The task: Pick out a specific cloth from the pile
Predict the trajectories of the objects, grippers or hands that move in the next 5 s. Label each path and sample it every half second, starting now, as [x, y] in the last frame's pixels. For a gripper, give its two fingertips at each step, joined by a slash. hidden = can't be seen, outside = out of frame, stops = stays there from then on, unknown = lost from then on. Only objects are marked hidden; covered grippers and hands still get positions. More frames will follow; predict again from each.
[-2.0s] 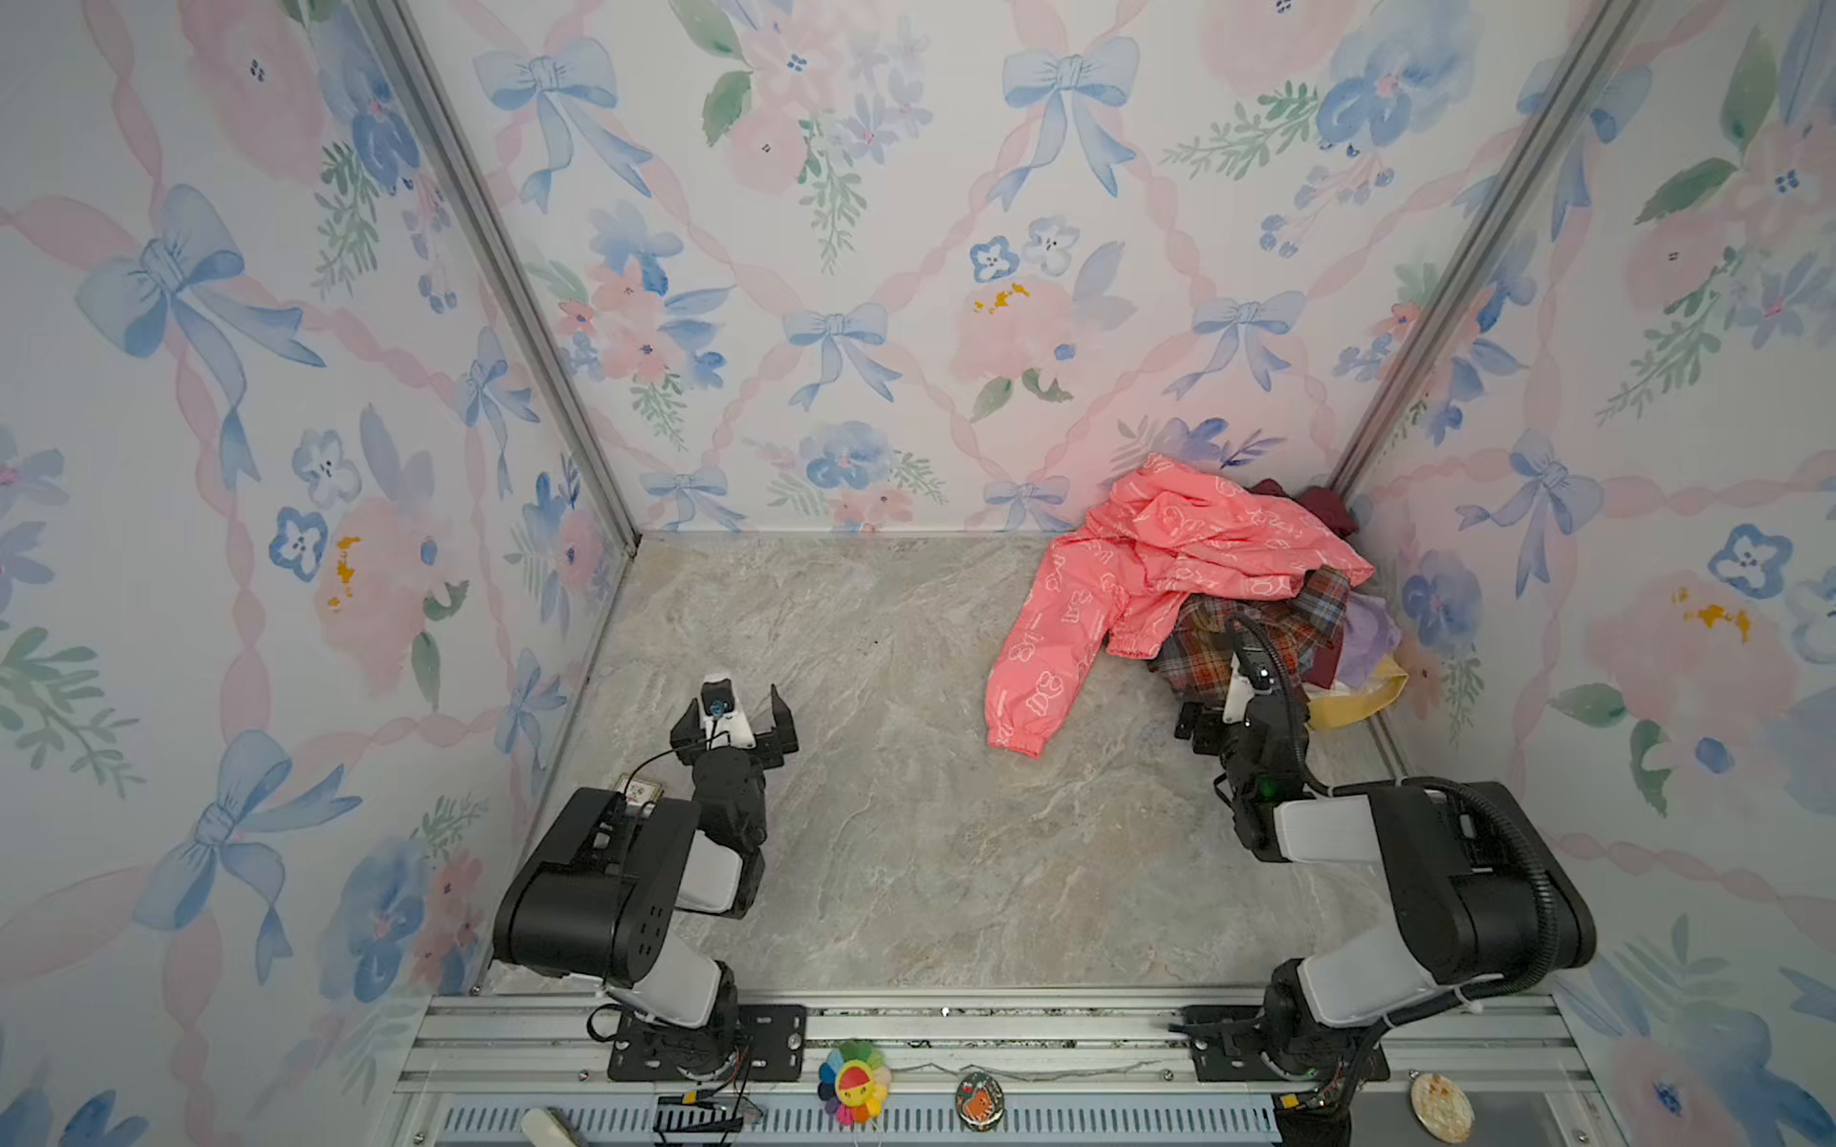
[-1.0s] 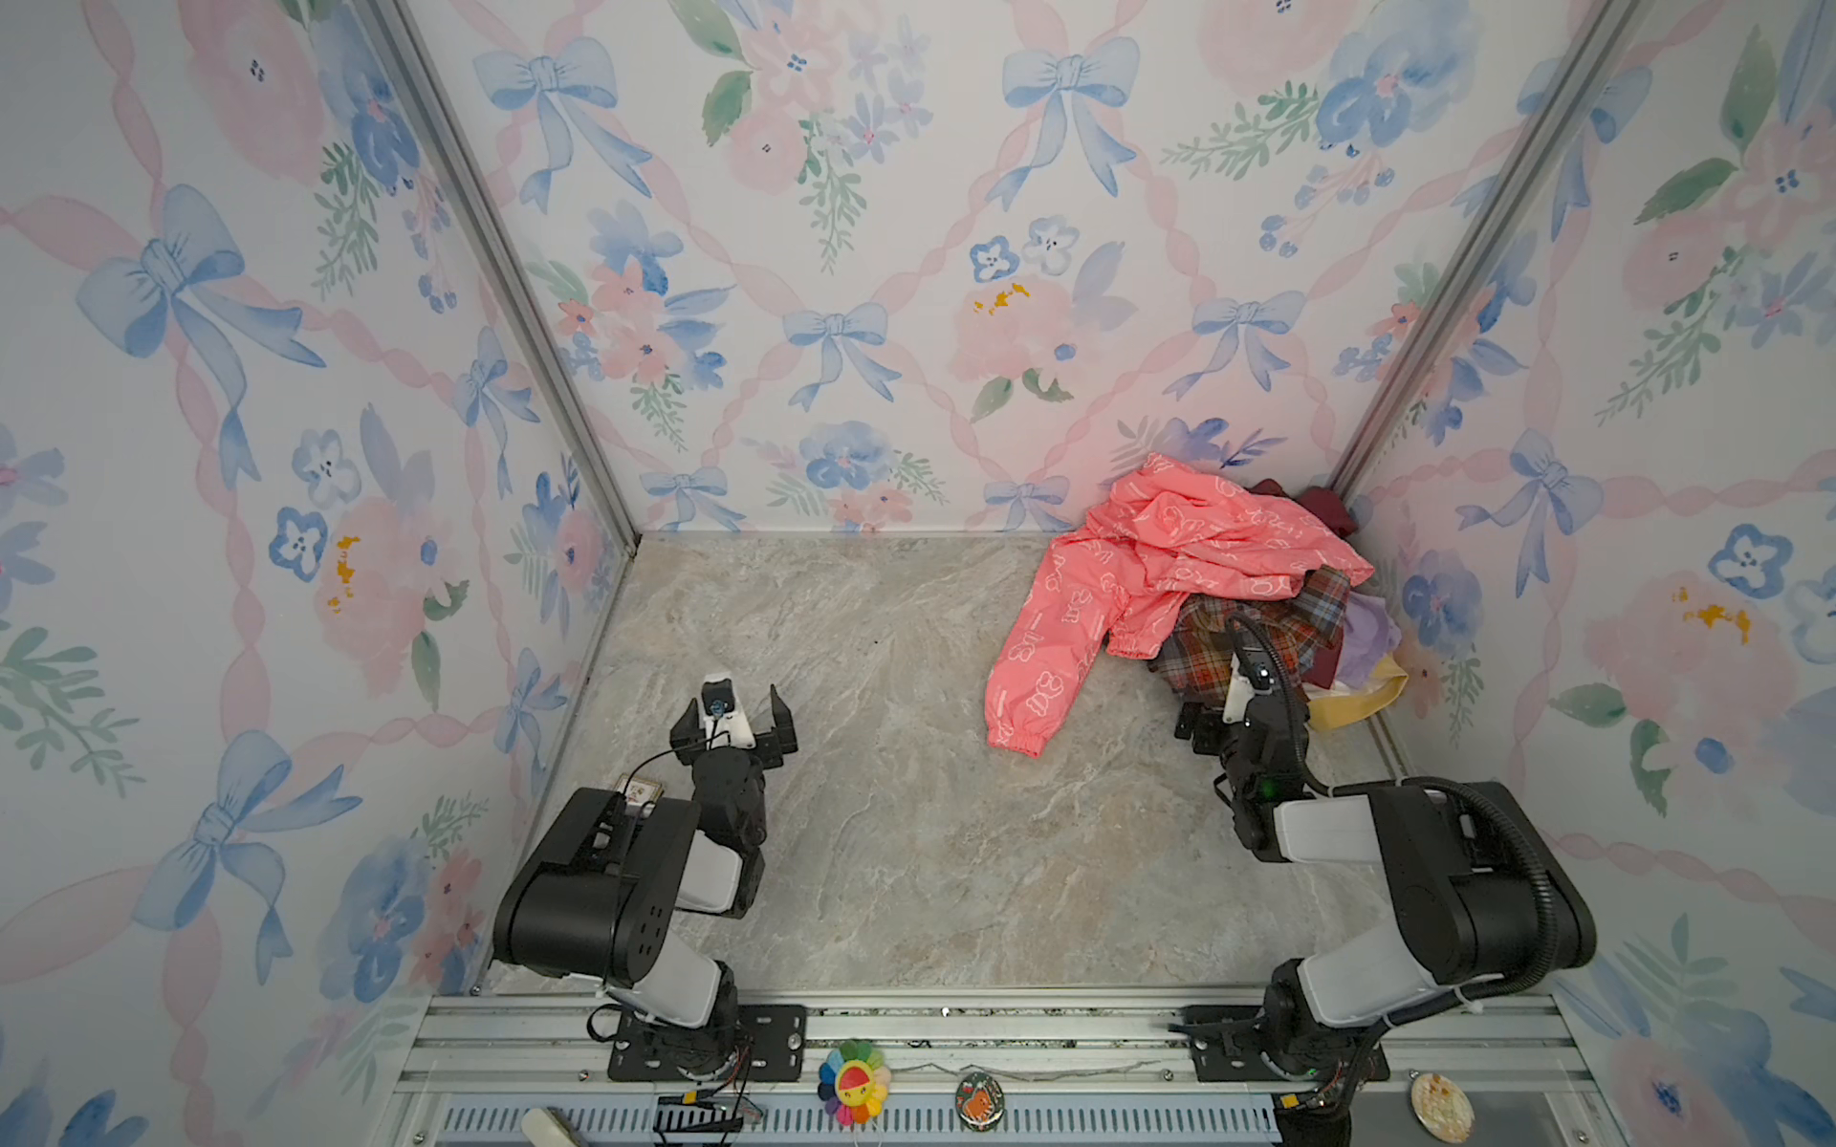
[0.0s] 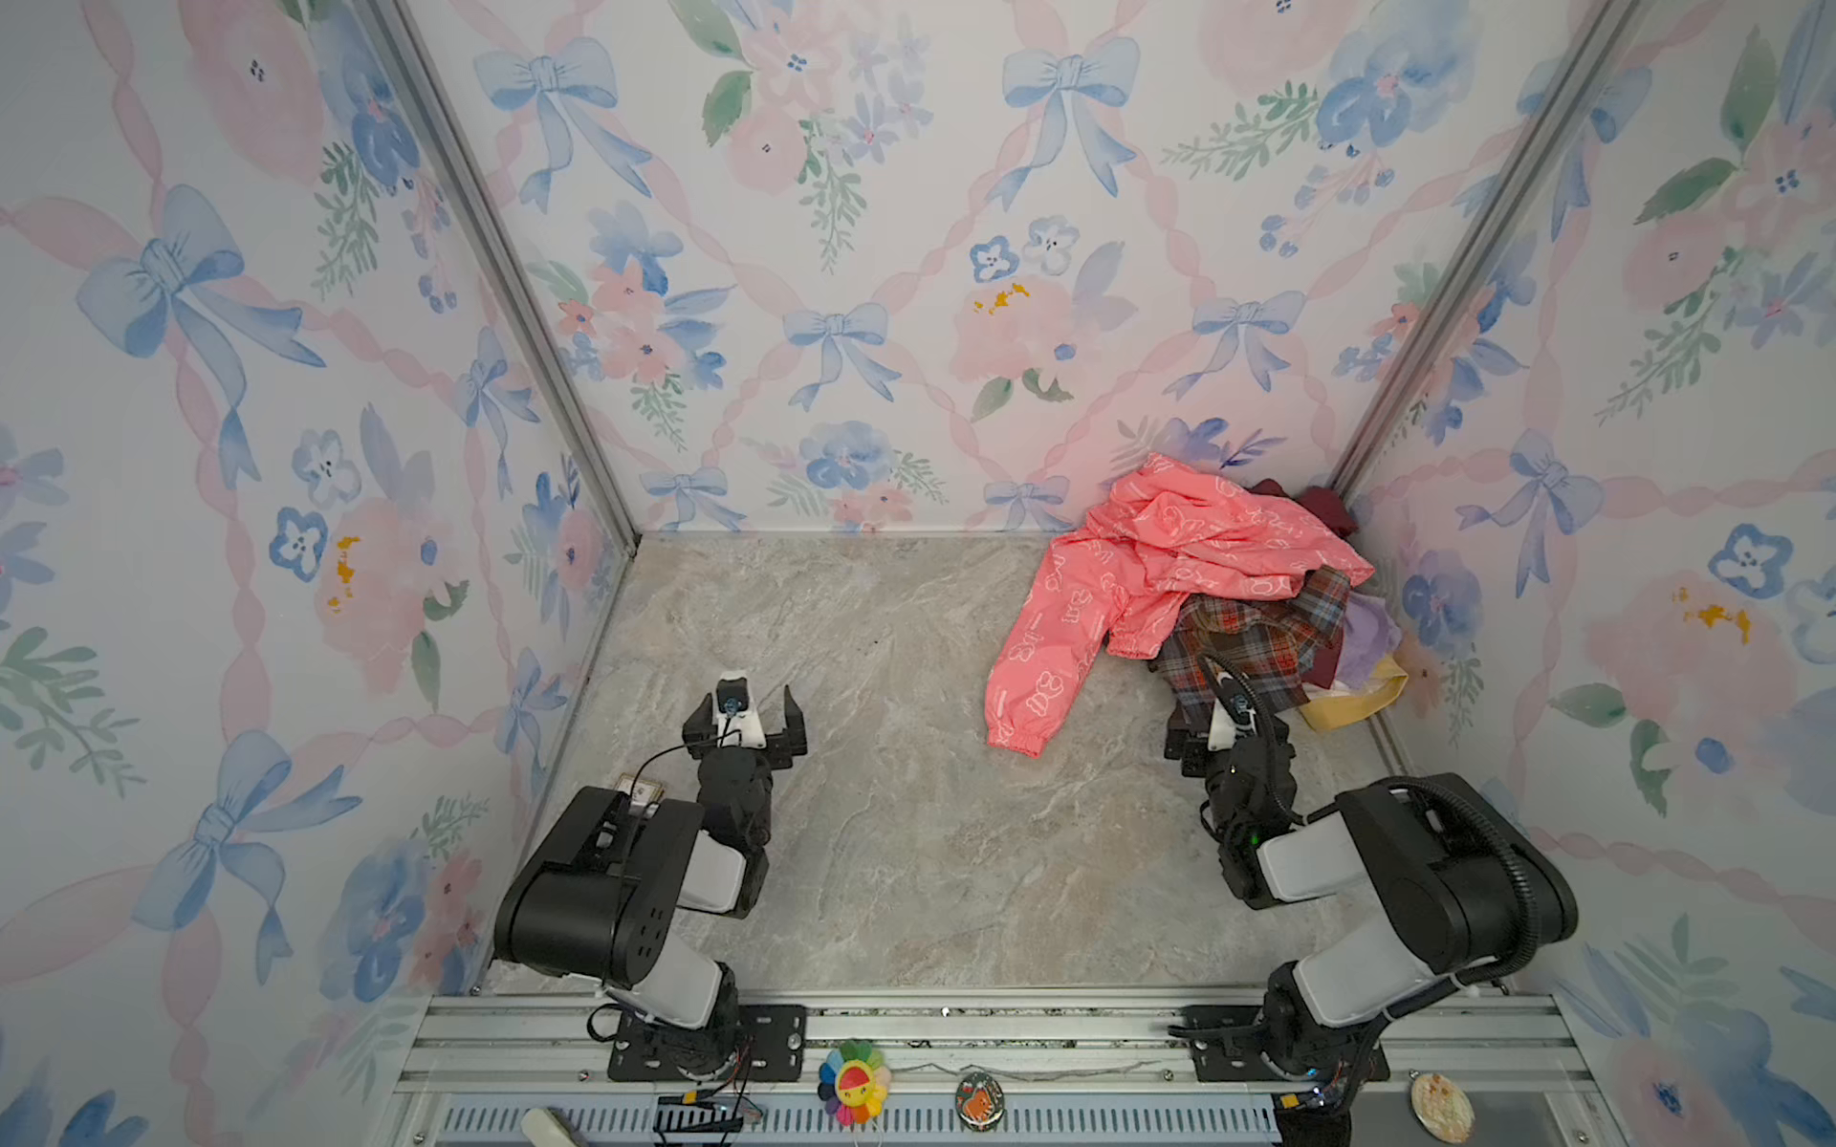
robot's left gripper: [715, 697]/[788, 691] [712, 698]/[786, 690] [767, 641]/[846, 642] [823, 622]/[900, 633] [880, 629]/[950, 648] [966, 673]/[1034, 709] [998, 695]/[1064, 740] [1002, 700]/[1067, 746] stops
robot's right gripper: [1179, 703]/[1252, 705] [1178, 707]/[1253, 708] [1159, 695]/[1236, 692] [1113, 628]/[1196, 615] [1240, 585]/[1337, 599] [1264, 624]/[1355, 652] [1287, 642]/[1372, 681] [1272, 658]/[1347, 703] [1260, 645]/[1315, 693] [1233, 619]/[1268, 668] [1219, 621]/[1233, 649]

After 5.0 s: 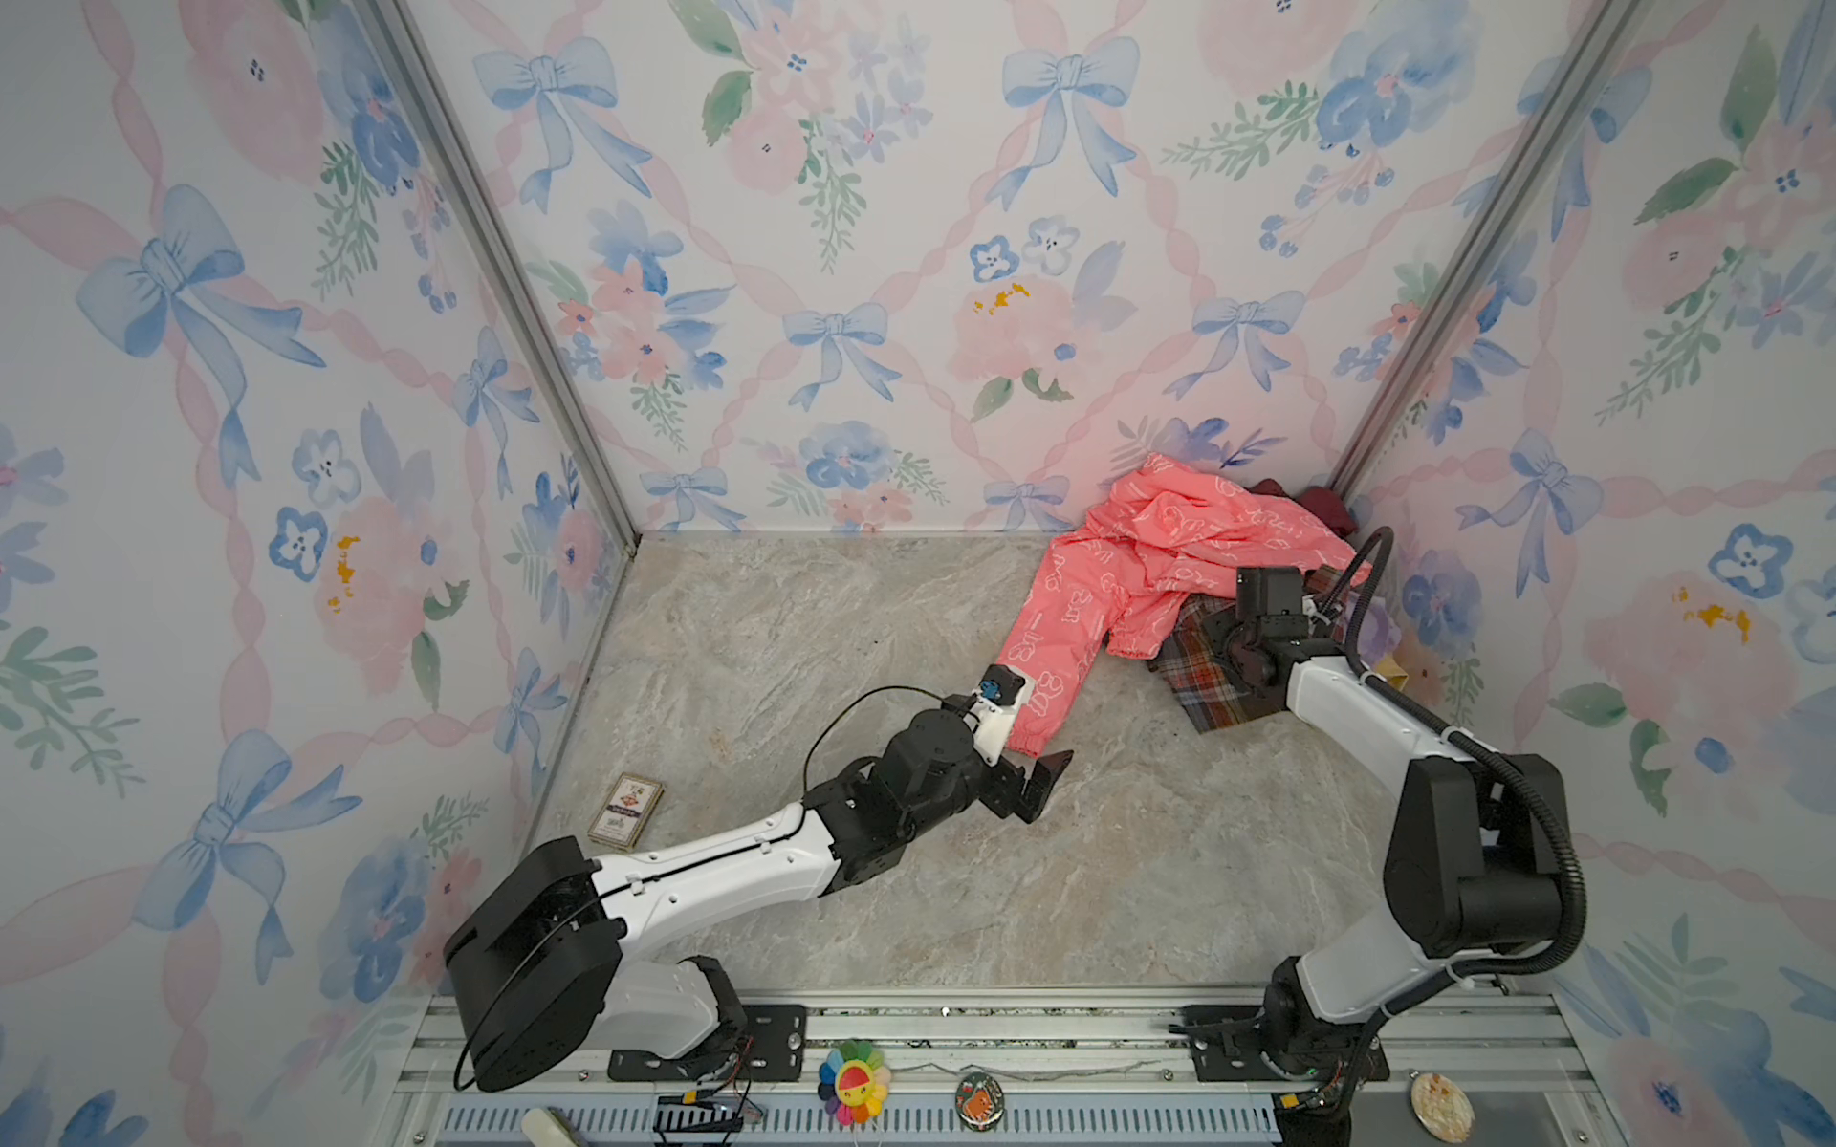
plaid shirt: [1251, 642] [1248, 637] [1248, 615] [1263, 580] [1284, 547] [1293, 564] [1267, 592] [1250, 606] [1221, 606] [1183, 557] [1063, 484]
robot's left gripper: [1004, 707]/[1069, 756] [1005, 711]/[1069, 759] [1005, 712]/[1069, 761] [1005, 713]/[1069, 758] [1124, 636]/[1193, 680] [1203, 580]/[1271, 621] [1224, 546]/[1226, 547] [1262, 526]/[1265, 526] [1311, 469]/[1314, 470] [1270, 346]/[1273, 347] [1107, 224]/[1111, 225]
robot's right gripper: [1219, 621]/[1233, 649] [1230, 593]/[1231, 595] [1270, 523]/[1271, 524] [1332, 388]/[1333, 390] [1351, 353]/[1353, 355] [1329, 406]/[1330, 408] [1273, 473]/[1274, 474] [1280, 576]/[1305, 594] [1317, 560]/[1370, 598] [1287, 578]/[1345, 610] [1224, 593]/[1287, 612]

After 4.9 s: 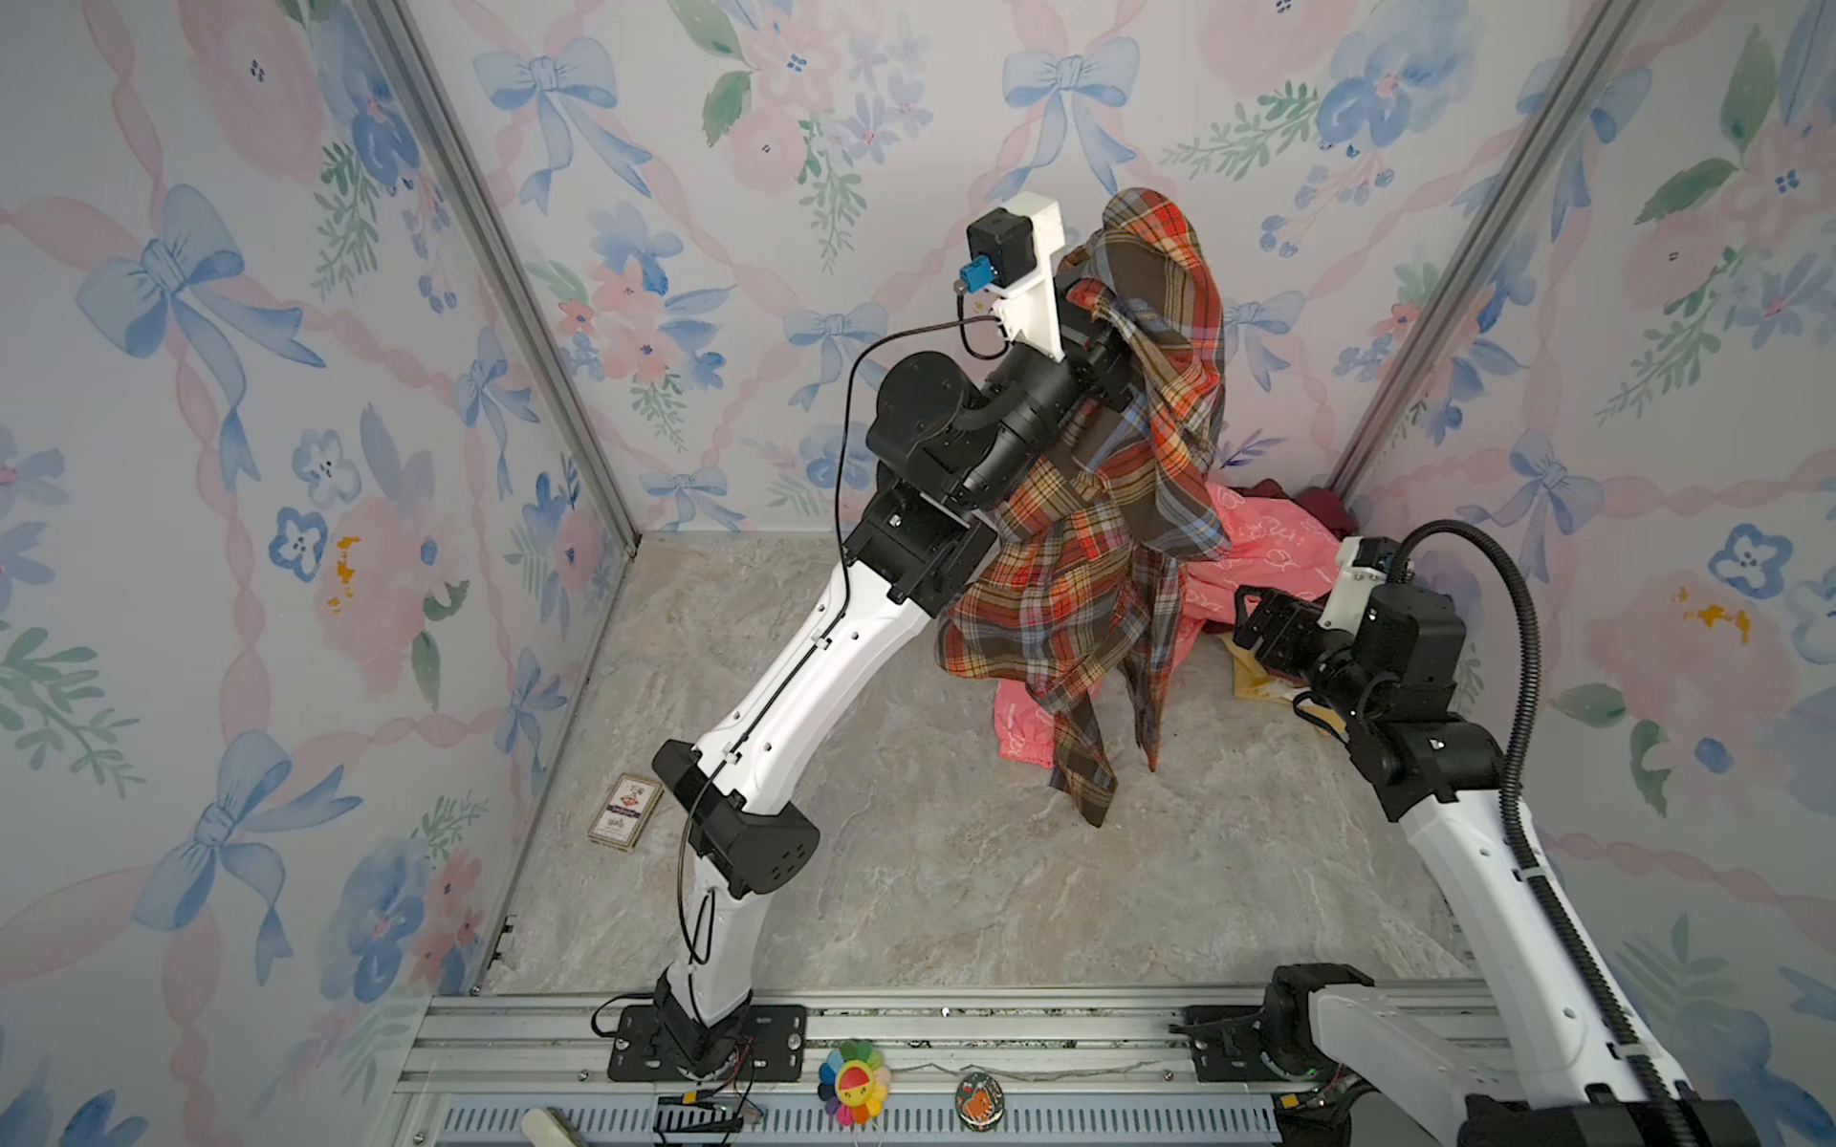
plaid shirt: [1099, 493] [923, 448] [781, 459] [754, 537] [778, 595] [793, 632] [790, 637] [764, 627] [769, 617] [775, 617] [784, 619]
robot's left gripper: [1146, 237]/[1150, 239] [886, 178]/[890, 178] [736, 236]/[739, 236] [722, 372]/[726, 371] [784, 497]/[787, 497] [777, 592]/[779, 592] [758, 624]/[761, 623] [729, 627]/[731, 626] [714, 612]/[749, 597] [715, 590]/[753, 573] [739, 652]/[780, 642]
robot's right gripper: [1239, 590]/[1302, 613] [1168, 609]/[1233, 618] [1120, 628]/[1185, 629] [1095, 636]/[1160, 633] [1088, 635]/[1153, 632] [1072, 657]/[1136, 654] stops

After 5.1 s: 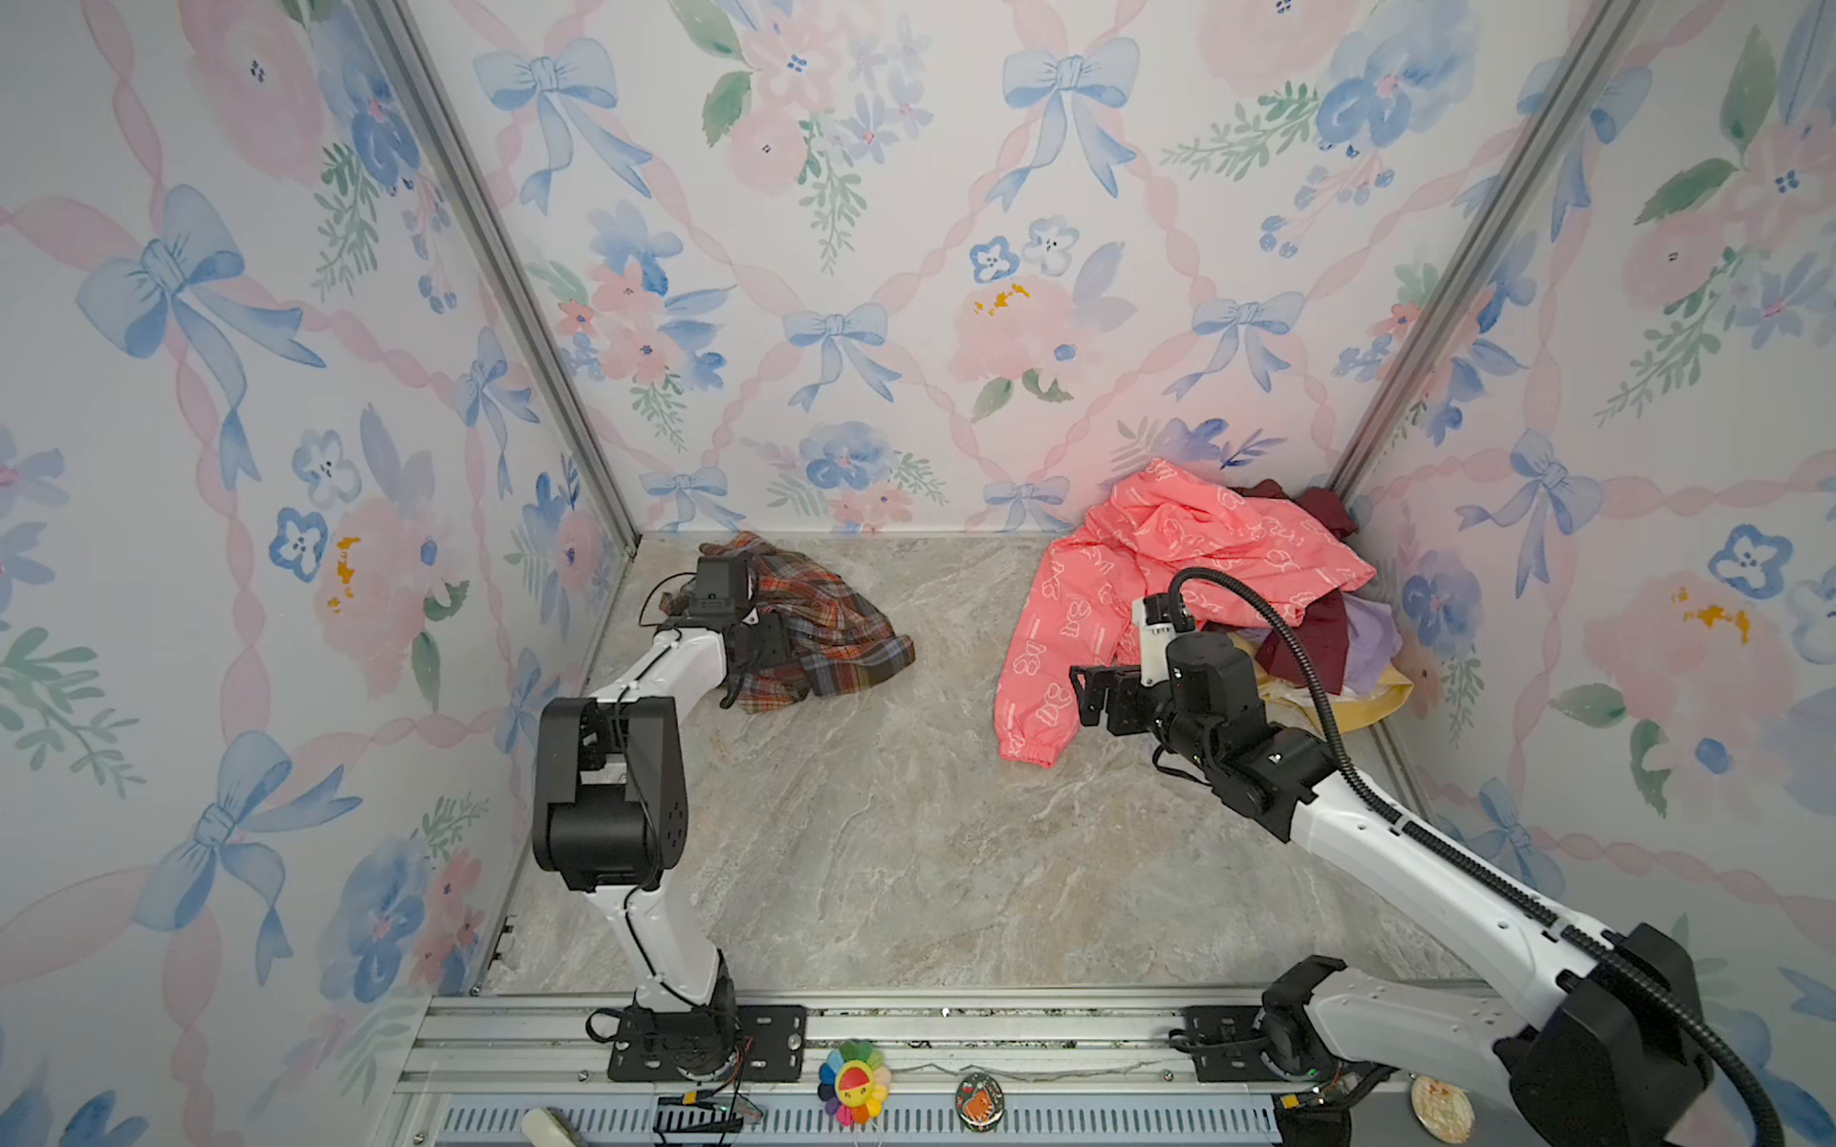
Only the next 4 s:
robot's left gripper: [741, 652]/[783, 643] [737, 633]/[786, 628] [748, 665]/[799, 662] [746, 666]/[802, 664] [695, 710]/[772, 697] [694, 712]/[768, 699] [696, 714]/[769, 703] [703, 701]/[776, 691] [705, 701]/[778, 691]
robot's right gripper: [1071, 671]/[1141, 664] [1076, 670]/[1146, 665] [1080, 676]/[1150, 670] [1082, 684]/[1150, 675] [1140, 688]/[1216, 681] [1223, 699]/[1301, 716] [1203, 709]/[1276, 721] [1186, 680]/[1256, 685] [1185, 681]/[1255, 686]

